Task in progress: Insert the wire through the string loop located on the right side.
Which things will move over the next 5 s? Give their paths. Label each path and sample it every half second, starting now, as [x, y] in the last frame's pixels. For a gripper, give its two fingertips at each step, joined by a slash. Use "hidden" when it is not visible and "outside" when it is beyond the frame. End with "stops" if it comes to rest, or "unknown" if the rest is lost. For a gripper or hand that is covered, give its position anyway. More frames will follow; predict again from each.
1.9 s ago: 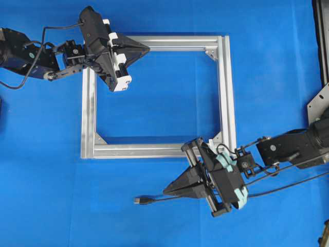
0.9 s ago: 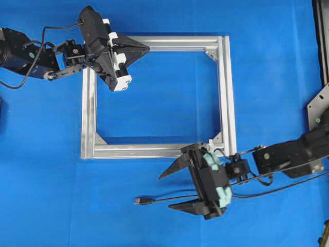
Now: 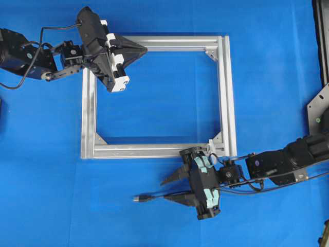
black wire with USB plug: [231, 192] [231, 189] [232, 190] [232, 190] [232, 190] [235, 189] [249, 180] [270, 167] [276, 160] [273, 145] [273, 145]
robot's right gripper: [163, 197]/[161, 187] [163, 193]/[163, 192] [166, 197]/[166, 196] [168, 197]/[168, 196] [168, 197]/[168, 196] [168, 197]/[168, 196] [205, 185]/[205, 184] [252, 169]/[251, 168] [257, 163]/[257, 162] [252, 147]/[251, 145] [252, 147]/[251, 145]

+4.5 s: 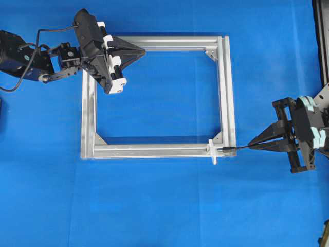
black wire with USB plug: [273, 145] [273, 145] [273, 145] [273, 145] [272, 144] [268, 146] [260, 148] stops
robot's left gripper: [142, 54]/[143, 56] [142, 54]/[143, 56] [142, 54]/[143, 56] [143, 54]/[143, 56] [142, 54]/[143, 57] [143, 55]/[143, 57] [142, 55]/[143, 57] [143, 57]/[144, 60] [147, 119]/[147, 122] [142, 152]/[142, 154] [175, 148]/[174, 151]
robot's right gripper: [252, 147]/[251, 145] [252, 147]/[251, 145] [251, 146]/[251, 145] [251, 146]/[251, 145] [251, 146]/[251, 145] [242, 146]/[242, 145] [223, 149]/[223, 148] [219, 150]/[219, 149] stops

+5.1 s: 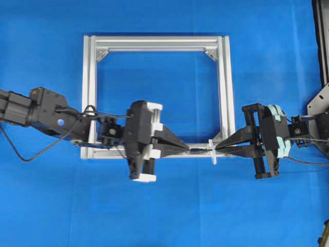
black wire with USB plug: [258, 148] [258, 148] [258, 148] [258, 148] [258, 148] [258, 148] [258, 148] [258, 148] [258, 149] [257, 151] [251, 151]
robot's left gripper: [183, 149]/[183, 152] [194, 149]/[194, 155] [198, 134]/[194, 170] [197, 134]/[194, 170] [197, 137]/[194, 171] [198, 138]/[195, 171] [197, 138]/[195, 171] [197, 139]/[195, 169] [198, 149]/[197, 155] [198, 149]/[197, 154] [185, 148]/[185, 154]
robot's right gripper: [219, 150]/[219, 149] [219, 150]/[219, 149] [219, 150]/[219, 149] [219, 150]/[219, 149] [219, 150]/[219, 149] [219, 150]/[219, 149] [219, 150]/[219, 149] [219, 150]/[218, 149] [218, 150]/[218, 148] [222, 168]/[218, 134] [222, 168]/[217, 135]

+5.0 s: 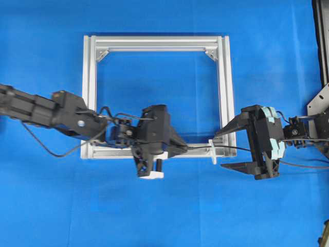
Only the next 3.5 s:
black wire with USB plug: [251, 151] [228, 163] [210, 159] [208, 158] [210, 156] stops
robot's left gripper: [185, 148]/[185, 154] [136, 149]/[135, 155] [96, 143]/[95, 148] [92, 145]/[90, 151] [93, 131]/[87, 162] [99, 131]/[93, 164] stops
robot's right gripper: [222, 168]/[218, 135] [220, 168]/[216, 135] [218, 170]/[213, 137] [218, 170]/[213, 137] [218, 170]/[213, 137] [223, 167]/[218, 132] [227, 162]/[222, 127] [227, 162]/[222, 127]

